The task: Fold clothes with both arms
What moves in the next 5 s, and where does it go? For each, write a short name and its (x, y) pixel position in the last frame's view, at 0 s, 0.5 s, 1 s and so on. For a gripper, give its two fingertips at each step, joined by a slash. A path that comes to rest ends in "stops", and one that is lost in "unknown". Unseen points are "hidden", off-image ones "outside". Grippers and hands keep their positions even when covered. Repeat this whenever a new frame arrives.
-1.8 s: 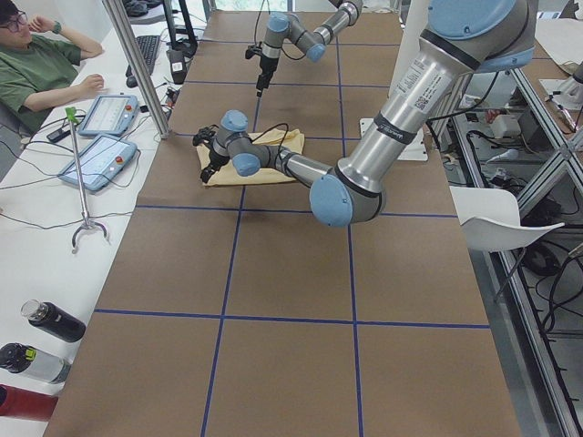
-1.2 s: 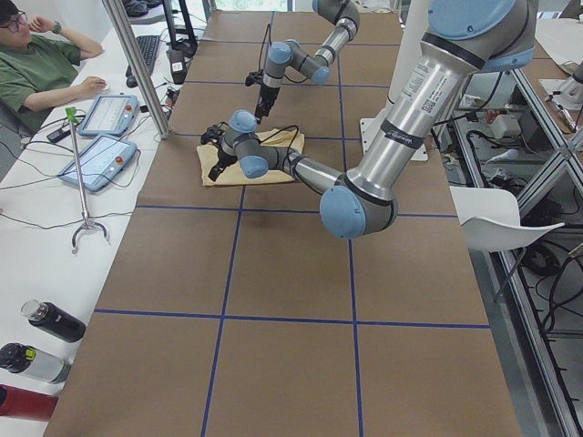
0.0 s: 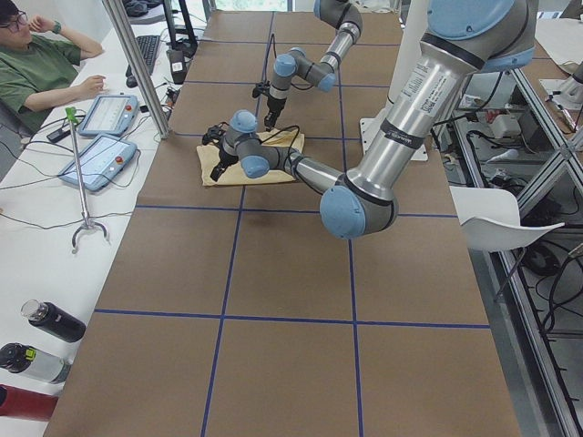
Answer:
pale yellow shirt: (251, 158) (251, 158) (251, 158) (251, 158) (251, 158) (251, 158) (251, 158) (258, 153) (273, 141) (279, 137) (278, 138)
robot's right gripper: (269, 132)/(272, 127) (270, 132)/(273, 127) (272, 133)/(276, 129) (276, 131)/(278, 129) (277, 131)/(279, 129) (279, 133)/(281, 130) (280, 132)/(280, 131) (281, 127)/(281, 127) (295, 110)/(295, 110) (310, 108)/(310, 108) (300, 110)/(302, 104)

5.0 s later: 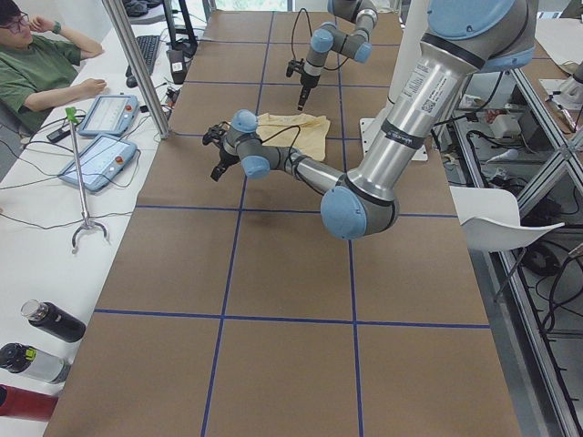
robot's left gripper: (216, 180)/(229, 165) (216, 180)/(229, 166) (216, 180)/(230, 166) (216, 180)/(230, 166) (216, 180)/(230, 166) (216, 181)/(230, 166) (217, 178)/(231, 164) (233, 170)/(243, 153) (277, 162)/(282, 143) (304, 160)/(307, 142) (316, 161)/(317, 150)
robot's right gripper: (299, 111)/(302, 104) (300, 123)/(303, 110) (309, 125)/(310, 111) (311, 123)/(310, 108) (311, 115)/(310, 100) (310, 109)/(310, 95) (287, 104)/(289, 92) (281, 103)/(284, 91) (294, 108)/(298, 97) (301, 110)/(305, 99) (301, 110)/(305, 99)

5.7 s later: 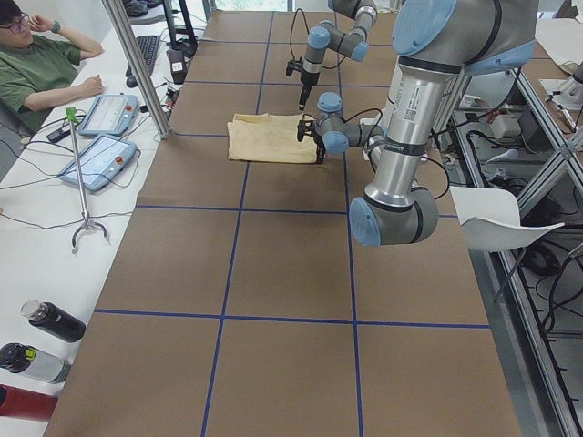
robot's right gripper: (302, 110)/(306, 99) (302, 110)/(306, 99) (302, 110)/(306, 99) (302, 110)/(306, 99) (302, 111)/(306, 100) (306, 114)/(311, 103) (314, 119)/(319, 110) (318, 122)/(322, 114) (319, 123)/(322, 117) stops

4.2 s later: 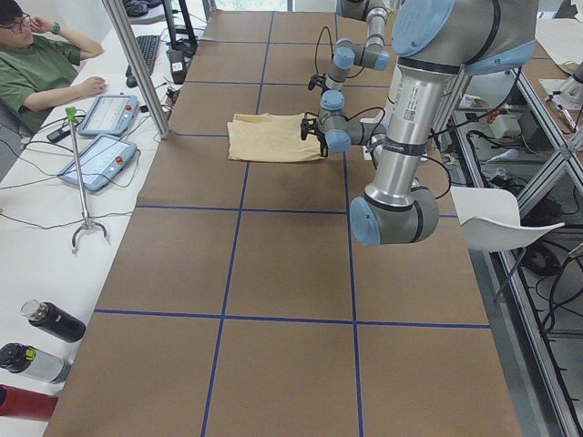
pale yellow shirt: (278, 138) (278, 138) (278, 138) (284, 138) (291, 138) (296, 137) (290, 137) (285, 137) (281, 138) (278, 138) (276, 138)
robot's left gripper: (322, 156)/(322, 155) (322, 156)/(322, 155) (322, 156)/(322, 155) (327, 141)/(327, 141) (342, 118)/(342, 118) (324, 133)/(324, 132) (297, 136)/(297, 136) (282, 137)/(282, 136) (272, 141)/(272, 140) (266, 148)/(266, 148) (265, 148)/(265, 148)
robot's right gripper: (319, 122)/(321, 118) (319, 122)/(321, 119) (320, 121)/(320, 121) (320, 116)/(320, 116) (336, 97)/(336, 97) (316, 105)/(316, 104) (294, 103)/(294, 103) (278, 107)/(278, 107) (268, 109)/(268, 109) (264, 109)/(264, 109) (260, 109)/(261, 109)

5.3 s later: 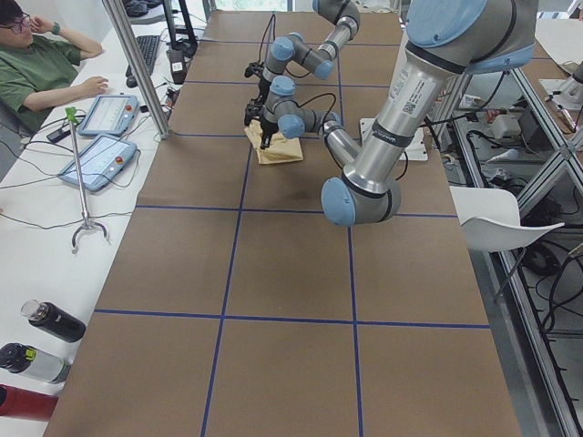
robot's left gripper: (262, 149)/(263, 148) (254, 153)/(258, 141) (242, 161)/(252, 146) (240, 163)/(251, 147) (240, 163)/(251, 147) (241, 161)/(252, 145) (241, 160)/(252, 144) (240, 162)/(252, 146) (225, 188)/(242, 173) (228, 222)/(245, 205) (225, 237)/(240, 214)
robot's right gripper: (258, 112)/(258, 112) (249, 111)/(256, 105) (268, 121)/(276, 111) (277, 131)/(279, 117) (265, 136)/(266, 122) (242, 132)/(245, 119) (234, 126)/(238, 113) (245, 102)/(248, 88) (262, 64)/(261, 51) (279, 31)/(276, 21) (289, 9)/outside

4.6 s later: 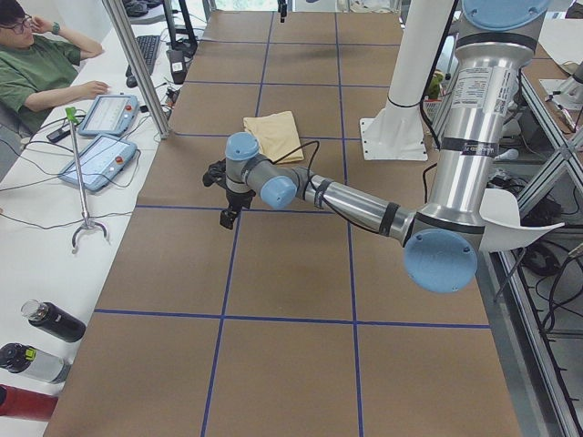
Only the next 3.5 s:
robot's left gripper: (229, 227)/(245, 209) (222, 243)/(238, 219) (218, 279)/(233, 252) (231, 305)/(244, 276) (257, 302)/(267, 271) stops
robot's right gripper: (283, 23)/(280, 13) (291, 7)/outside (293, 7)/outside stops

